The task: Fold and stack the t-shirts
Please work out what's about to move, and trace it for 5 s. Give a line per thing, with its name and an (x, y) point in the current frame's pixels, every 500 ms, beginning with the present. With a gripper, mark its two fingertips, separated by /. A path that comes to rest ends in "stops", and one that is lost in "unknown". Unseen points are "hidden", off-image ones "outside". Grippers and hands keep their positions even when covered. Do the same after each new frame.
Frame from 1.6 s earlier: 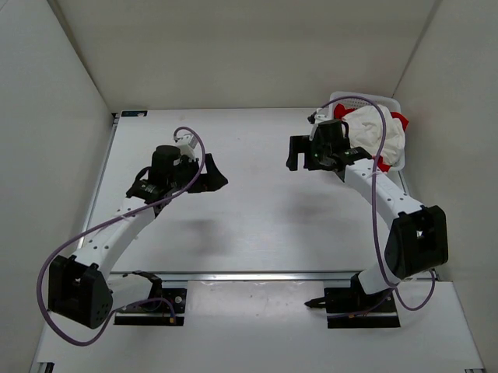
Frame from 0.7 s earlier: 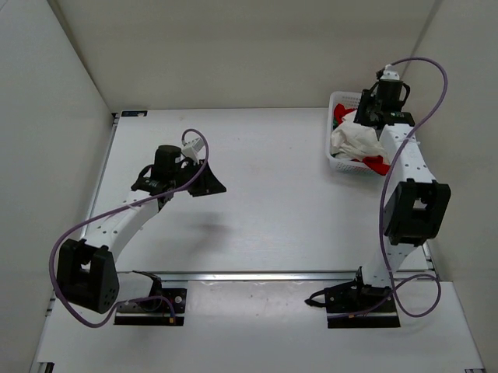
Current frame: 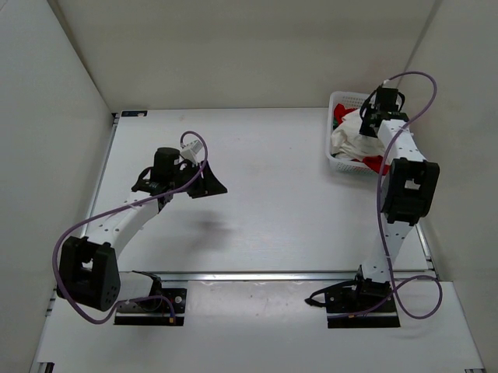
white t-shirt: (364, 138) (326, 113) (282, 107) (263, 164) (260, 212) (259, 225) (260, 225) (257, 197) (243, 176) (220, 210) (220, 210)
robot's left gripper: (219, 191)/(226, 190) (219, 190)/(226, 188) (201, 175)/(208, 171) (194, 181)/(202, 176) (204, 222)/(215, 220) (214, 239)/(216, 238) (219, 235)/(219, 235) (220, 174)/(220, 174) (196, 108)/(196, 108) (182, 133)/(196, 127) (179, 215)/(194, 208)
robot's right gripper: (365, 133)/(369, 133) (377, 93)/(379, 94) (309, 36)/(312, 35) (310, 145)/(312, 146) (284, 184)/(287, 184) (277, 214)/(288, 214) (277, 203)/(279, 204) (272, 136)/(274, 136) (234, 209)/(235, 208) (275, 202)/(286, 203) (285, 193)/(300, 196)

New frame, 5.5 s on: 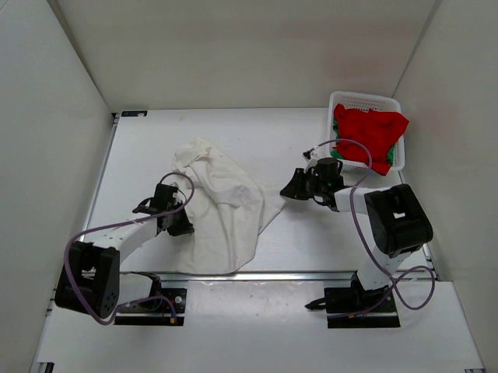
white t-shirt: (220, 210) (220, 207) (224, 206) (227, 190) (226, 184) stops
robot's left gripper: (192, 229)/(192, 229) (188, 201)/(188, 201) (182, 199)/(182, 199) (156, 167)/(163, 160) (147, 207)/(153, 199) (151, 199)/(152, 196) (153, 195)/(153, 195) (158, 183)/(158, 183) (166, 187)/(166, 187) (171, 187)/(171, 187) (171, 187)/(171, 187)
robot's right gripper: (280, 192)/(282, 193) (268, 199)/(270, 199) (289, 196)/(290, 197) (301, 172)/(305, 175) (301, 200)/(306, 202) (302, 215)/(308, 217) (309, 213)/(319, 219) (307, 200)/(318, 204) (302, 199)/(312, 203) stops

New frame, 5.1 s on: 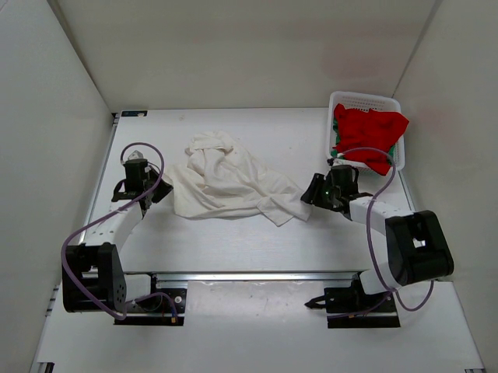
white t-shirt: (229, 183) (229, 184) (232, 190) (232, 190) (232, 190) (232, 190) (232, 190) (228, 190) (231, 194) (236, 195) (237, 192)
robot's left gripper: (171, 187)/(171, 187) (166, 173)/(166, 173) (167, 165)/(167, 165) (172, 168)/(172, 168) (172, 169)/(172, 169) (172, 169)/(172, 169) (177, 174)/(177, 174) (176, 174)/(176, 174) (163, 162)/(163, 162) (166, 165)/(166, 165) (170, 176)/(170, 176)
robot's right gripper: (302, 197)/(311, 200) (291, 205)/(293, 205) (295, 222)/(306, 224) (296, 235)/(307, 237) (296, 224)/(301, 226) (290, 224)/(297, 225) (295, 222)/(307, 223) (292, 225)/(293, 225) (269, 200)/(270, 200) (302, 208)/(304, 209) (303, 179)/(309, 181)

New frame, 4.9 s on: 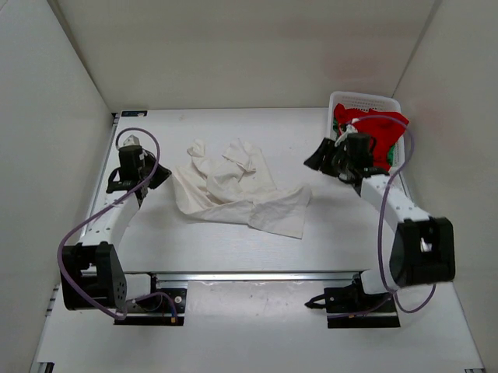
white t-shirt: (237, 192) (237, 192) (237, 192) (236, 185) (232, 161) (244, 177) (226, 113) (227, 140) (231, 179) (232, 181) (230, 144)
robot's left gripper: (169, 172)/(169, 172) (171, 189)/(171, 189) (176, 192)/(176, 192) (185, 187)/(185, 187) (142, 101)/(142, 101) (148, 115)/(148, 115) (131, 65)/(131, 65) (116, 90)/(116, 90) (138, 201)/(138, 201) (151, 188)/(151, 188) (100, 51)/(100, 51)
robot's right gripper: (304, 162)/(314, 166) (297, 232)/(307, 234) (295, 231)/(304, 230) (305, 230)/(307, 230) (327, 124)/(330, 124) (314, 93)/(317, 93) (326, 50)/(329, 50) (345, 90)/(348, 91) (335, 206)/(337, 206) (326, 208)/(328, 208) (308, 87)/(313, 86)

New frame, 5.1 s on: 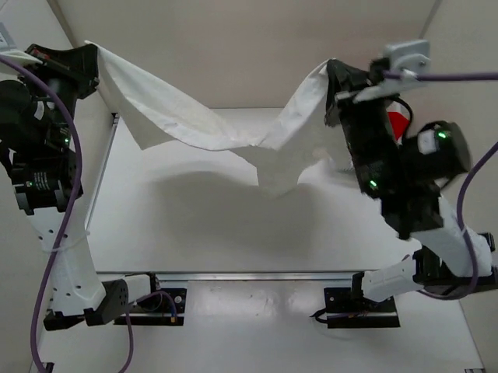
white t-shirt: (230, 132) (235, 165) (225, 93) (230, 117) (238, 172) (238, 178) (235, 171) (233, 166) stops
robot's left gripper: (94, 44)/(94, 44) (137, 111)/(137, 111) (112, 47)/(112, 47) (129, 95)/(129, 95) (148, 219)/(148, 219) (151, 219)/(151, 219) (155, 215)/(155, 215) (154, 205)/(154, 205) (152, 202)/(152, 202) (143, 196)/(149, 186) (155, 226)/(159, 217)
robot's right gripper: (330, 61)/(334, 60) (312, 84)/(314, 84) (363, 25)/(365, 25) (360, 108)/(362, 109) (337, 215)/(339, 215) (336, 221)/(338, 221) (326, 178)/(328, 179) (314, 149)/(316, 150) (312, 149)/(314, 149) (308, 138)/(319, 140) (329, 153)/(332, 153)

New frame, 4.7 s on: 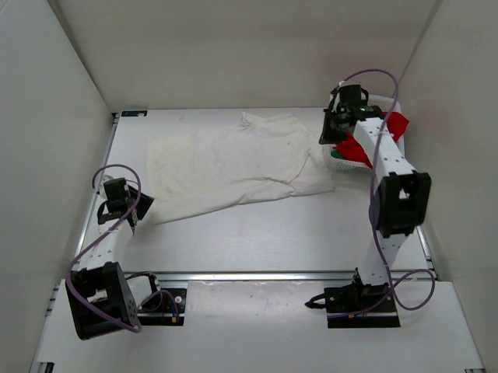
white t-shirt: (233, 166) (233, 166) (233, 165) (232, 164) (231, 164) (231, 164) (231, 164) (240, 167) (247, 174) stops
robot's left gripper: (148, 204)/(152, 198) (157, 225)/(160, 219) (144, 209)/(144, 209) (143, 205)/(143, 205) (144, 207)/(144, 207) (142, 211)/(142, 211) (149, 205)/(158, 194) (169, 206)/(175, 198) (156, 212)/(164, 203) (203, 188)/(211, 185) (204, 206)/(212, 203)
robot's right gripper: (320, 142)/(323, 142) (316, 176)/(320, 176) (323, 195)/(334, 199) (316, 198)/(322, 202) (326, 202)/(328, 203) (330, 217)/(337, 222) (324, 192)/(328, 195) (334, 202)/(335, 203) (342, 213)/(347, 216) (306, 197)/(309, 197) (291, 197)/(298, 200)

